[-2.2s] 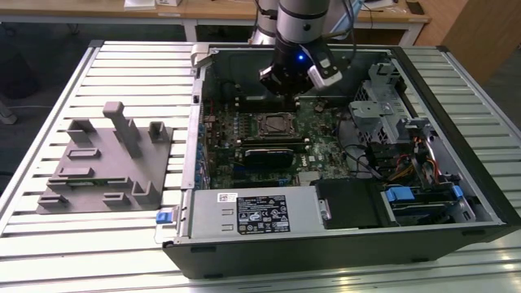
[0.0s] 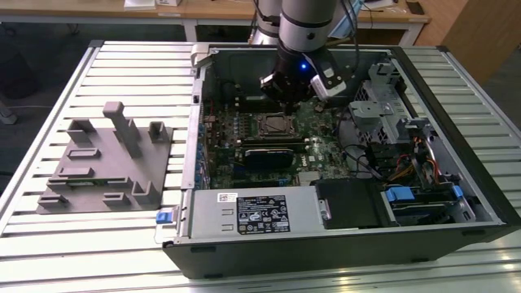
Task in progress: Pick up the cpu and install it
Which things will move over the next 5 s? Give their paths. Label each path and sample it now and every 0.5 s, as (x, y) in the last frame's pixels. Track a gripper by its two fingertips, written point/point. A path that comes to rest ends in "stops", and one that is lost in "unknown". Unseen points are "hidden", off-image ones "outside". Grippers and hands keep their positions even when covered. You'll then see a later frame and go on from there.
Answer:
gripper: (287, 117)/(287, 117) (287, 116)/(286, 116) (287, 117)/(286, 117) (287, 121)/(287, 121) (286, 123)/(286, 123) (284, 124)/(284, 124) (282, 128)/(282, 128) (278, 129)/(278, 129) (276, 131)/(276, 131) (273, 132)/(273, 132) (270, 134)/(270, 134)

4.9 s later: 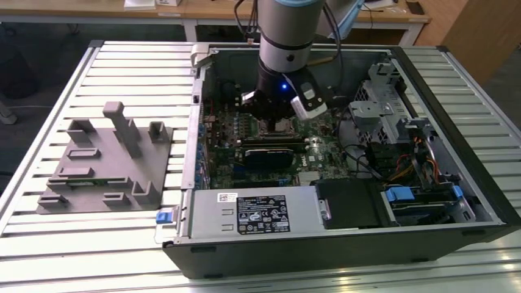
gripper: (270, 133)/(270, 133) (270, 135)/(270, 135) (269, 135)/(269, 135) (269, 135)/(269, 135) (268, 137)/(267, 137) (266, 137)/(265, 137) (265, 138)/(265, 138) (265, 139)/(265, 139) (265, 141)/(265, 141) (264, 141)/(263, 141) (261, 140)/(261, 140)

